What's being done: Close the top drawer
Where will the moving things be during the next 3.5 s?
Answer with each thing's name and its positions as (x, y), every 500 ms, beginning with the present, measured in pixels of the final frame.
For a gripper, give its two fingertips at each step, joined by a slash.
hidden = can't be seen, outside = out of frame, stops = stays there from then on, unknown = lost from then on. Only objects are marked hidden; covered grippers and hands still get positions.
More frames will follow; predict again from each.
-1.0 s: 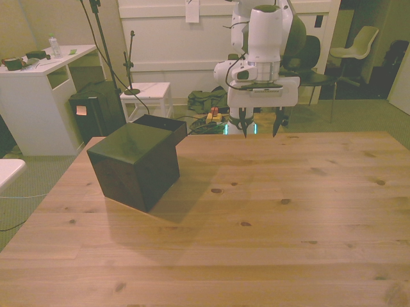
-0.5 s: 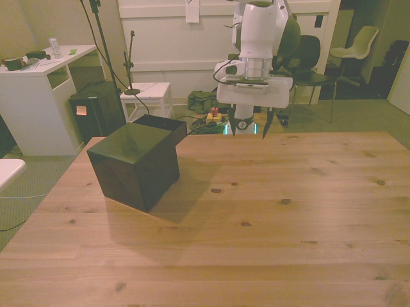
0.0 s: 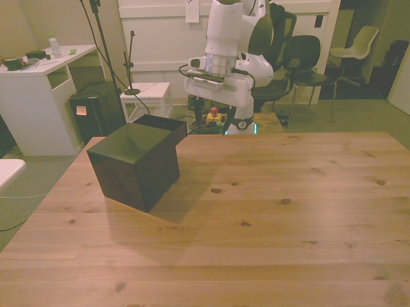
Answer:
gripper: (202, 125)/(225, 132) (184, 121)/(204, 130) (186, 123)/(204, 130) (183, 120)/(194, 125) (180, 121)/(181, 122) (174, 124)/(174, 124) (165, 129)/(165, 129) (169, 134)/(169, 134)

